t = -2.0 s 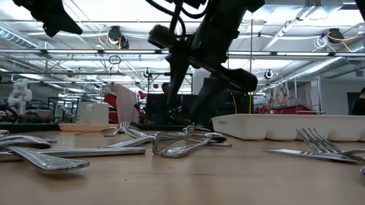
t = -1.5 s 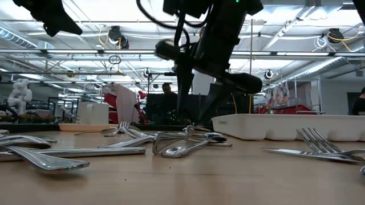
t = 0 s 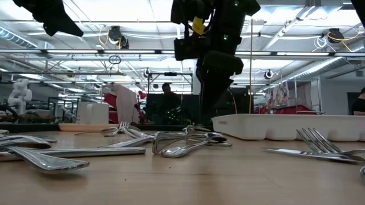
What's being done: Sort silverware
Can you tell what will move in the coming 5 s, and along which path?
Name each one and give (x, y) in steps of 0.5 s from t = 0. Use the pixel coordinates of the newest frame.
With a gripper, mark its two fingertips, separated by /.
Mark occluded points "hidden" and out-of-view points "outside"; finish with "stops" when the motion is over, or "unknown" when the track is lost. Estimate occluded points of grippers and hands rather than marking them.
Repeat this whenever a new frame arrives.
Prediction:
silver fork: (171, 137) (171, 137) (171, 137) (171, 137) (168, 136) (167, 119) (189, 99) (221, 98) (242, 100) (248, 102) (243, 107)
silver table knife: (143, 140) (143, 140) (143, 140) (143, 140) (141, 140) (128, 140) (114, 140) stops
thick-handled silver knife: (68, 153) (68, 153) (68, 153) (68, 153) (66, 153) (60, 152) stops
robot's right gripper: (203, 113)/(202, 110) (201, 119)/(199, 116) (199, 123)/(197, 121) (199, 123)/(197, 121) (201, 138)/(198, 135) (204, 132)/(204, 132) (228, 68)/(228, 68) (234, 84)/(234, 84) (252, 98)/(252, 98) (251, 98)/(251, 98) (243, 111)/(243, 111)

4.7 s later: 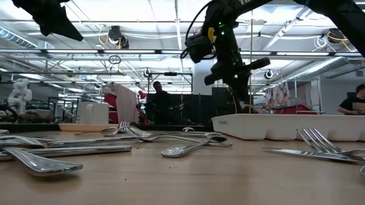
silver fork: (247, 106) (240, 107) (232, 108) (227, 109) (228, 108) hidden hidden hidden hidden hidden hidden
robot's left gripper: (83, 41)/(83, 41) (83, 41)/(83, 41) (81, 43)/(81, 43) (82, 43)/(82, 43) (82, 43)/(82, 43) (82, 43)/(82, 43) (82, 43)/(82, 43) (82, 43)/(82, 43) (82, 43)/(82, 43) (83, 42)/(83, 42) (102, 34)/(102, 34)
robot's right gripper: (245, 101)/(245, 101) (232, 107)/(232, 107) (226, 103)/(226, 103) (227, 105)/(227, 105) (231, 106)/(231, 106) (246, 116)/(246, 116) (242, 117)/(242, 117) (236, 119)/(236, 119) (236, 119)/(233, 120) (228, 111)/(224, 110) (212, 58)/(211, 58)

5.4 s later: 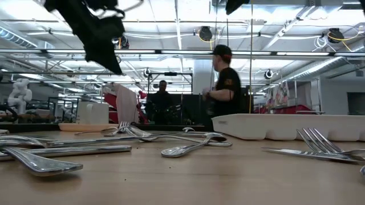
slim silver utensil: (5, 137) (5, 137) (5, 137) (5, 137) (5, 137) (5, 137) (5, 137) (5, 129) (6, 117) (89, 97) (172, 76)
robot's left gripper: (121, 77)/(122, 76) (133, 103)/(137, 103) (125, 84)/(127, 82) (40, 92)/(32, 89) (5, 114)/outside outside outside outside (4, 111)/(3, 111) (112, 76)/(112, 76) (191, 64)/(191, 65)
robot's right gripper: (228, 10)/(228, 14) outside outside outside outside stops

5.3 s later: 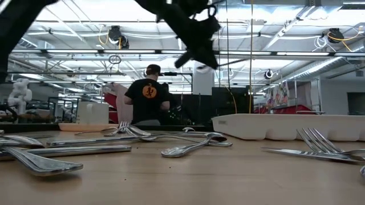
slim silver utensil: (221, 64) (256, 80) (275, 96) (273, 108) (276, 110) hidden hidden hidden hidden hidden hidden
robot's left gripper: (219, 68)/(219, 68) (256, 86)/(255, 87) (277, 96)/(277, 97) (275, 106)/(274, 107) (277, 109)/(277, 110) (277, 114)/(275, 116) (280, 108)/(278, 111) (234, 27)/(234, 30) outside outside outside
robot's right gripper: outside outside outside outside outside outside outside outside/(274, 3) (273, 75)/(283, 77) (226, 53)/(231, 67) (352, 65)/(328, 87)

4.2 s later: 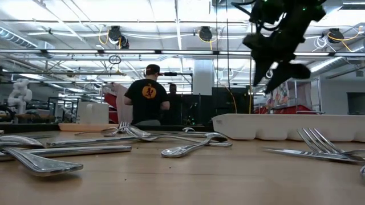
silver table knife: (325, 155) (325, 155) (325, 155) (325, 155) (325, 155) (333, 155) (341, 139) (308, 68) (258, 91) (238, 98) (231, 110)
long-tined silver fork: (339, 147) (339, 147) (339, 147) (339, 147) (345, 142) (331, 140) (286, 149) (282, 150) stops
robot's right gripper: (253, 87)/(263, 94) (270, 61)/(269, 76) outside/(339, 95) outside/(356, 130) outside/(361, 157) outside outside (318, 66)/(318, 66) (265, 84)/(265, 84) (231, 95)/(231, 95) (232, 109)/(232, 109)

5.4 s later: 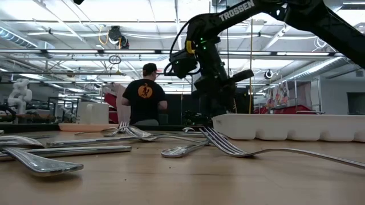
robot's right gripper: (233, 114)/(233, 114) (234, 122)/(234, 122) (237, 121)/(230, 122) (231, 104)/(225, 104) (237, 15)/(234, 26) (221, 50)/(221, 57) (179, 96)/(178, 100) (178, 107)/(169, 108) (175, 118)/(165, 115) (178, 146)/(166, 141) (179, 149)/(179, 148)

